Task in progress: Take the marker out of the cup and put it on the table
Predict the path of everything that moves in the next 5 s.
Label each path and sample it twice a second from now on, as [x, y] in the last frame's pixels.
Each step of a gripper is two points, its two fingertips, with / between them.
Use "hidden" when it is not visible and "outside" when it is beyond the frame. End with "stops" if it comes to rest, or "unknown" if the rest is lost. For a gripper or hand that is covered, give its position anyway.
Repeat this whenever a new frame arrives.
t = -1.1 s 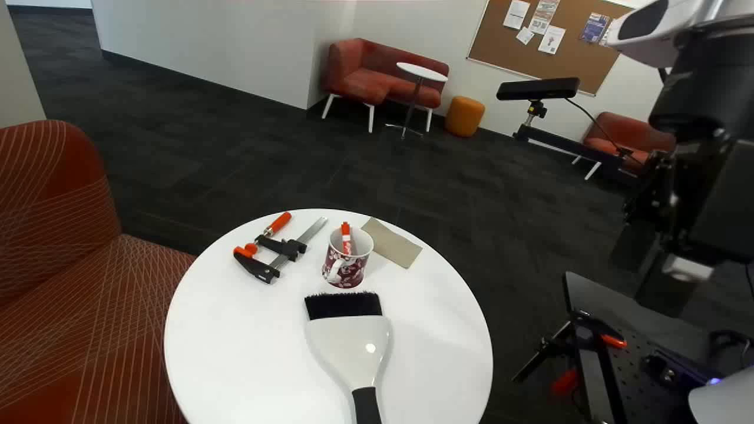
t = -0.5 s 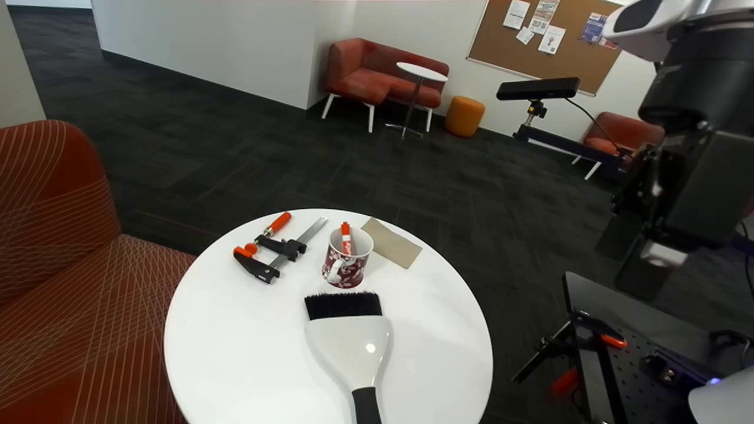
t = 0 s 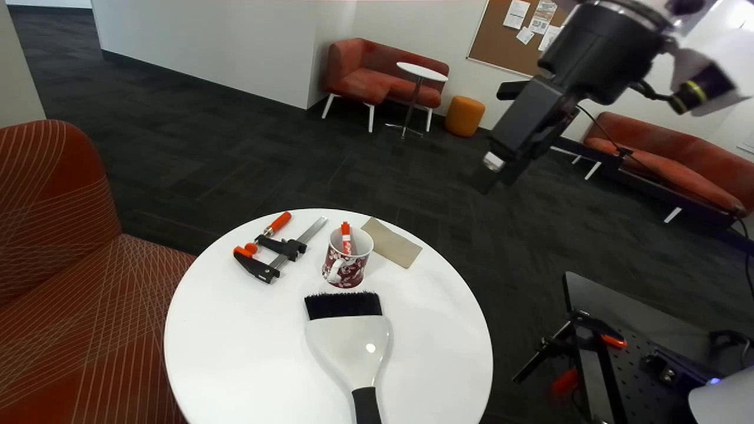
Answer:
gripper: [500, 180]/[478, 188] [440, 176]/[404, 183] [411, 190]/[372, 197] [411, 189]/[372, 196] [406, 205]/[367, 213] [390, 217]/[352, 223] [373, 227]/[353, 231] [366, 232]/[348, 236] [359, 236]/[342, 240] [353, 241]/[341, 244] [346, 236]/[339, 238]

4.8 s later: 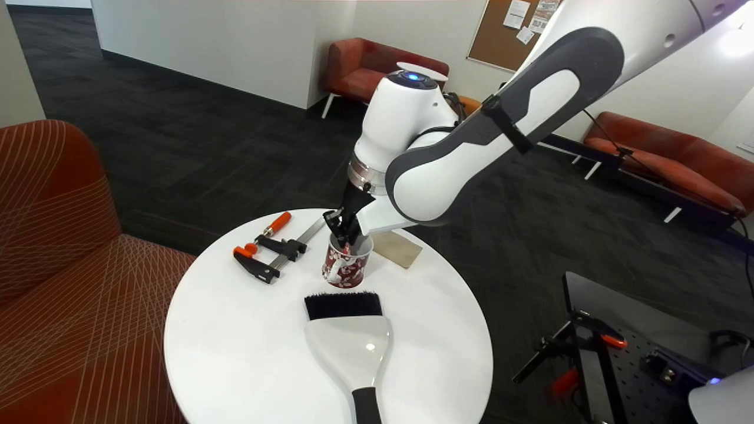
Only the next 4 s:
red and white marker: [348, 251] [335, 254] [323, 256] [310, 263] [301, 312] [299, 341] [292, 351] [283, 355] [277, 357]
gripper: [349, 242]/[342, 243] [342, 217]/[335, 219] [330, 199]/[322, 202] [308, 240]/[300, 245] [289, 288]/[283, 296] [289, 323]/[284, 332] [276, 333]/[271, 342] [272, 329]/[261, 348] [274, 310]/[248, 355]

